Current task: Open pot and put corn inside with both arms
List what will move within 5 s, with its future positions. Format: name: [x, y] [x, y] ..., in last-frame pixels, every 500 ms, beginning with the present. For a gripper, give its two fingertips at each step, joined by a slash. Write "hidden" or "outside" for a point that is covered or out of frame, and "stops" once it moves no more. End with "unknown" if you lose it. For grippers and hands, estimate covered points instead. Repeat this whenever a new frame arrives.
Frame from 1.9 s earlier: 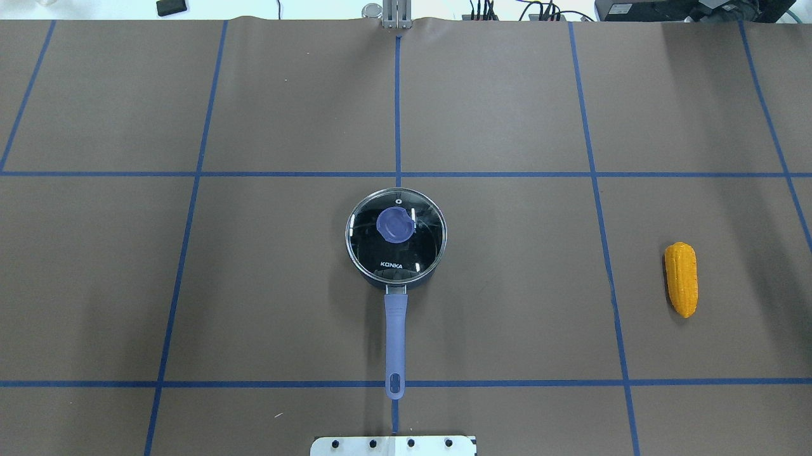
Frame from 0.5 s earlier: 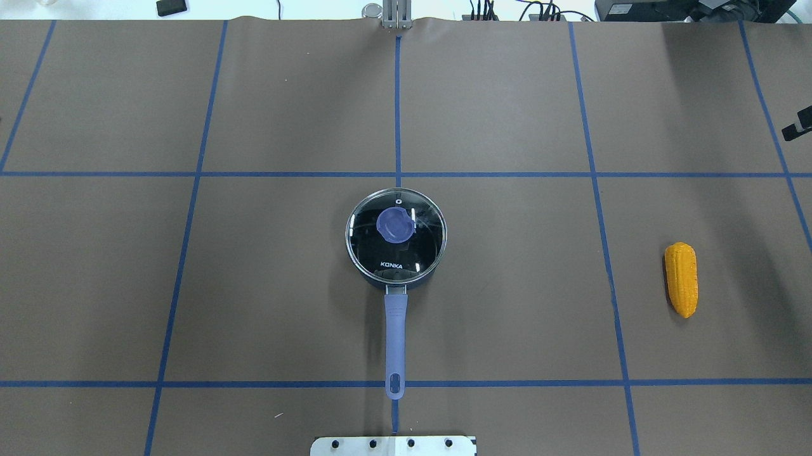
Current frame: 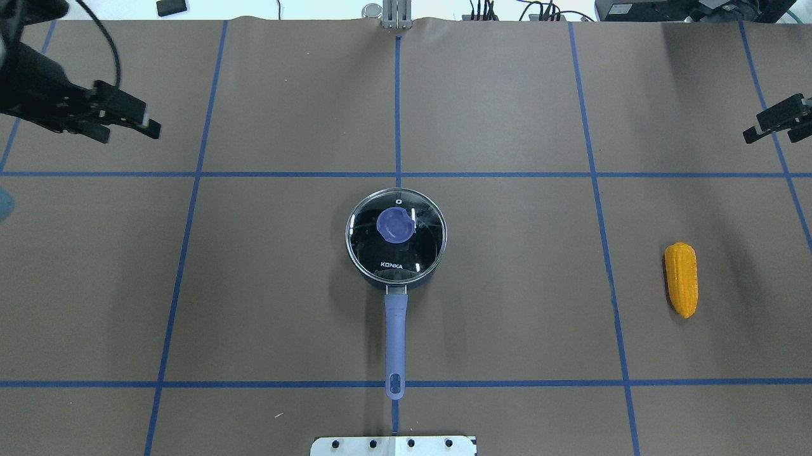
robot's left gripper: [110, 137]/[157, 134] [209, 149]/[262, 147] [256, 150]/[310, 148] [318, 165]/[374, 160] [367, 176]/[422, 170] [370, 187]/[423, 182] [369, 191]/[421, 188] stops
robot's right gripper: [748, 138]/[789, 137] [721, 124]/[765, 125] [690, 126]/[734, 128] [692, 160]/[736, 164] [688, 210]/[731, 216] [679, 227]/[722, 232] [687, 247]/[733, 253] [674, 267]/[721, 272] [660, 269]/[706, 273] [653, 266]/[694, 269] [652, 266]/[678, 268]

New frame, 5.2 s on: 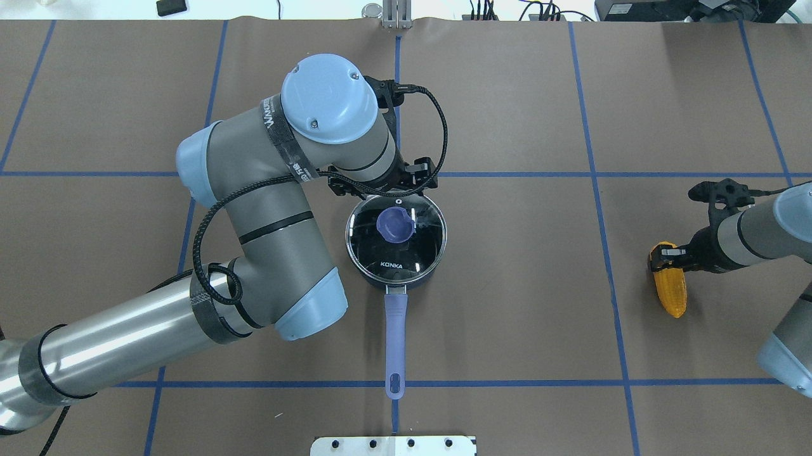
glass lid with blue knob: [396, 236] [396, 236] [396, 236] [396, 236] [394, 235] [381, 230] [302, 218] [222, 220] [144, 223] [106, 243] [82, 254]
yellow corn cob: [669, 280] [670, 275] [674, 258] [675, 252] [673, 247] [656, 221] [610, 187] [540, 204] [472, 222] [434, 245] [411, 261]
robot's left gripper: [368, 193]/[420, 189] [365, 195]/[417, 192] [371, 216]/[421, 215] [375, 224]/[420, 223] [381, 224]/[417, 224] [363, 215]/[400, 217] [286, 204]/[323, 210] [201, 197]/[233, 207] [125, 209]/[154, 221] [81, 229]/[108, 243] [61, 240]/[86, 254]
robot's right gripper: [653, 266]/[677, 268] [655, 263]/[676, 264] [660, 242]/[680, 245] [660, 237]/[680, 240] [660, 235]/[681, 238] [641, 205]/[662, 210] [595, 170]/[619, 177] [520, 175]/[543, 183] [461, 199]/[485, 208] [425, 221]/[448, 229] [403, 237]/[426, 244]

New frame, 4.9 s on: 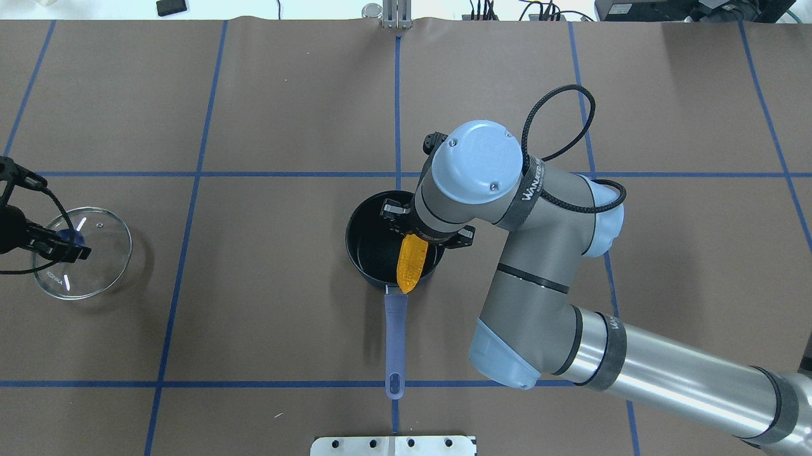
yellow corn cob: [412, 260] [407, 263] [407, 244] [407, 231] [405, 233] [400, 244] stops
robot's left gripper: [62, 239]/[87, 253] [59, 241]/[84, 255] [56, 243]/[81, 257] [55, 244]/[81, 258] [55, 244]/[81, 258] [56, 244]/[81, 258] [56, 245]/[82, 258] [58, 244]/[83, 257] [56, 242]/[85, 258] [58, 219]/[88, 234] [24, 154]/[54, 168]
robot's right gripper: [405, 234]/[428, 241] [402, 242]/[425, 249] [402, 223]/[424, 229] [402, 206]/[424, 213] [398, 210]/[420, 217] [393, 223]/[416, 229] [383, 222]/[425, 234] [379, 216]/[427, 229] [382, 206]/[430, 220] [426, 155]/[474, 168] [519, 95]/[567, 106]

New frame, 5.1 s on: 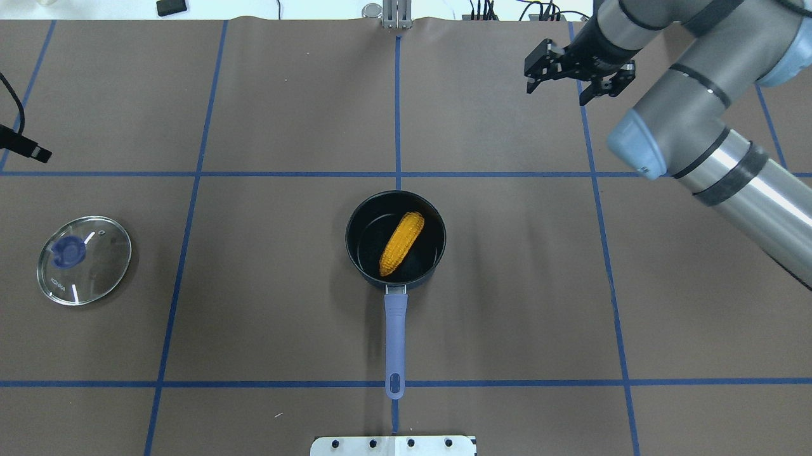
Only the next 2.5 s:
robot's left gripper: [15, 145]/[46, 159] outside outside outside outside outside
robot's right gripper: [531, 91]/[579, 101] [632, 80]/[679, 87] [730, 85]/[778, 86] outside outside outside

